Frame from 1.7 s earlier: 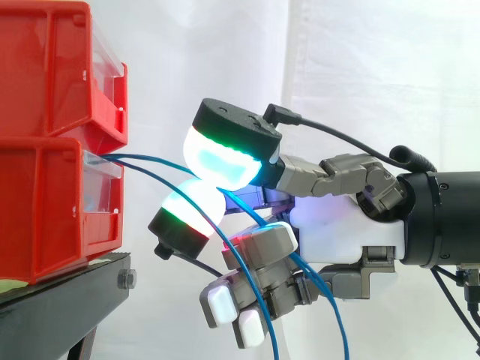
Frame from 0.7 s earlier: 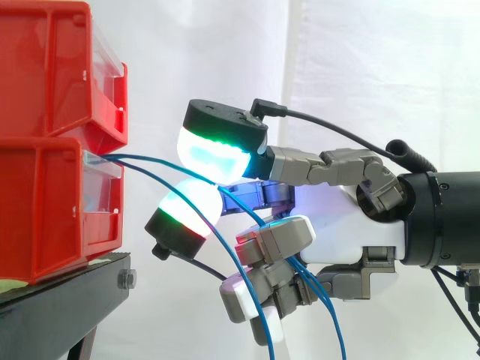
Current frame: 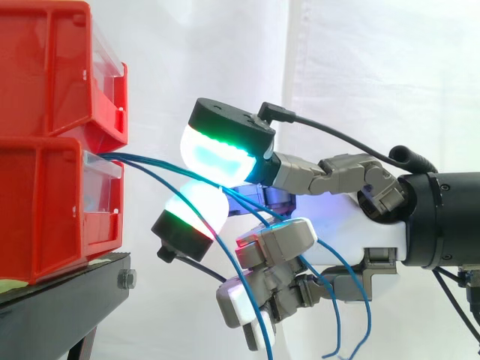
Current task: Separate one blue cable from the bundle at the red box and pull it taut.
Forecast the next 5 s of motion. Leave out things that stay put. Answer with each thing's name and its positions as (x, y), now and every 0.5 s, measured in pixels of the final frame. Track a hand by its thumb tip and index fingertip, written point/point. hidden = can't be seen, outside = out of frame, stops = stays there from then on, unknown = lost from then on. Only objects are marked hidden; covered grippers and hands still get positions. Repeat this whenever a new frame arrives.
blue cable with white marker: (269, 211) (267, 209) (265, 207) (262, 213) (258, 216) (258, 217) (260, 216) (269, 219) (268, 217) (268, 216) (266, 220)
plain blue cable: (254, 214) (258, 211) (262, 208) (260, 213) (254, 214) (255, 216) (257, 216) (262, 219) (263, 217) (265, 215) (264, 219)
plain blue cable: (214, 232) (216, 232) (218, 232) (217, 232) (217, 233) (217, 234) (214, 234) (208, 237) (205, 238) stops
five-fingered robot hand: (209, 180)/(208, 184) (212, 174)/(210, 185) (215, 167)/(212, 186) (215, 188)/(212, 187) (213, 188)/(212, 192) (212, 181)/(211, 196) (211, 178)/(212, 196) (211, 192)/(215, 196) (210, 185)/(213, 191) (209, 178)/(211, 186) (211, 187)/(209, 188)

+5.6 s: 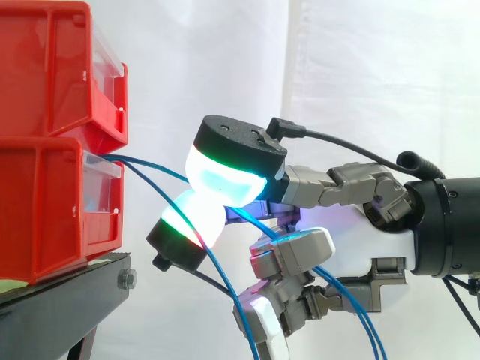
blue cable with white marker: (264, 228) (252, 223) (246, 222) (247, 223) (246, 222) (260, 222) (271, 218) (275, 221) (281, 236) (268, 224) (268, 223)
plain blue cable: (261, 227) (247, 223) (244, 223) (245, 224) (245, 222) (257, 222) (266, 220) (261, 222) (245, 234) (247, 222) (243, 221)
plain blue cable: (202, 241) (198, 241) (198, 242) (198, 242) (197, 242) (190, 243) (184, 244) (178, 245) (167, 247) (177, 244) (181, 244)
five-fingered robot hand: (215, 201)/(205, 193) (217, 205)/(206, 194) (209, 193)/(204, 196) (212, 196)/(207, 196) (209, 192)/(209, 197) (209, 193)/(212, 198) (211, 191)/(214, 194) (218, 199)/(215, 191) (235, 228)/(217, 194) (233, 215)/(213, 193) (219, 196)/(208, 193)

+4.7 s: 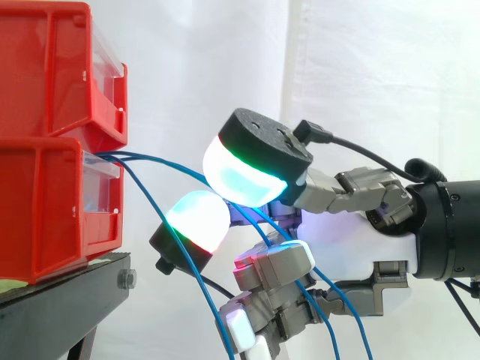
blue cable with white marker: (264, 217) (270, 228) (255, 232) (254, 227) (241, 221) (241, 221) (241, 226) (248, 225) (246, 230) (245, 232) (252, 227)
plain blue cable: (247, 218) (241, 223) (237, 229) (248, 229) (235, 223) (235, 223) (237, 228) (242, 226) (238, 229) (235, 232) (239, 232)
plain blue cable: (179, 243) (182, 245) (178, 245) (169, 248) stops
five-fingered robot hand: (227, 200)/(211, 193) (214, 194)/(206, 193) (216, 207)/(204, 195) (226, 219)/(205, 193) (212, 202)/(199, 195) (207, 191)/(198, 195) (209, 202)/(199, 197) (216, 211)/(206, 202) (211, 207)/(204, 203) (209, 208)/(202, 204) (218, 215)/(206, 203)

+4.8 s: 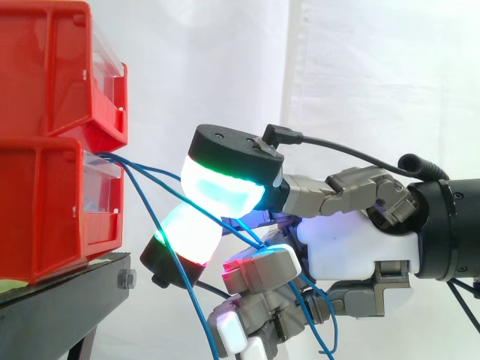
blue cable with white marker: (247, 229) (259, 223) (252, 224) (248, 228) (244, 228) (250, 225) (255, 223) (253, 224) (248, 226) stops
plain blue cable: (234, 232) (247, 230) (243, 228) (239, 235) (243, 242) (230, 243) (212, 238) (216, 231) (240, 224) (230, 228) (230, 230)
plain blue cable: (169, 247) (170, 245) (169, 246) (169, 246) (171, 245) (172, 244) (165, 244) (162, 246) (162, 247) stops
five-fingered robot hand: (211, 214)/(203, 204) (229, 218)/(210, 202) (216, 203)/(203, 201) (215, 214)/(200, 200) (218, 226)/(201, 198) (223, 240)/(203, 191) (228, 247)/(203, 186) (219, 219)/(200, 185) (213, 181)/(198, 187) (215, 206)/(199, 188) (211, 198)/(198, 188)

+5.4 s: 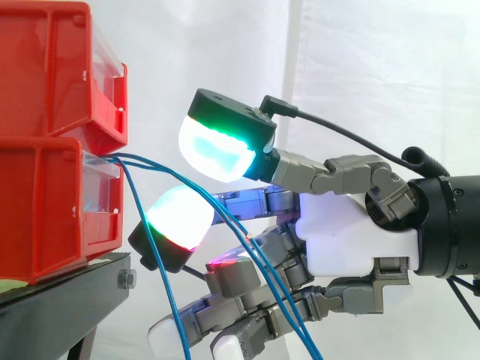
blue cable with white marker: (240, 227) (240, 227) (239, 229) (239, 232) (247, 234) (278, 217) (298, 197) (295, 210) (307, 198) (307, 192) (322, 206)
plain blue cable: (235, 230) (235, 231) (237, 231) (239, 232) (238, 231) (236, 229) (195, 238) (180, 239) (179, 238) (185, 239) (179, 239)
plain blue cable: (155, 249) (152, 249) (150, 249) (151, 249) (154, 249) (167, 248) (189, 245) (197, 244) (189, 247) stops
five-fingered robot hand: (205, 175)/(197, 188) (205, 190)/(196, 190) (204, 193)/(193, 192) (201, 196)/(191, 194) (204, 198)/(192, 195) (211, 179)/(201, 176) (271, 185)/(262, 186) (309, 209)/(303, 211) (301, 196)/(296, 197) (293, 190)/(285, 187) (296, 200)/(289, 198)

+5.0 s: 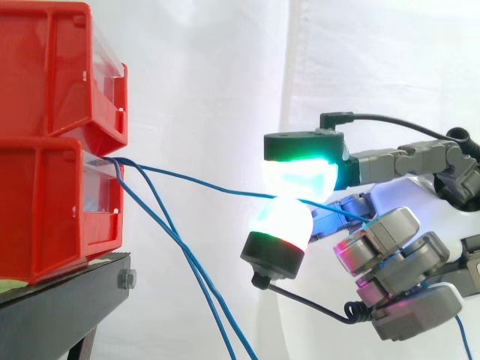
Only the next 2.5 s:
five-fingered robot hand: (296, 200)/(289, 198) (297, 203)/(290, 202) (297, 207)/(291, 206) (297, 209)/(291, 209) stops

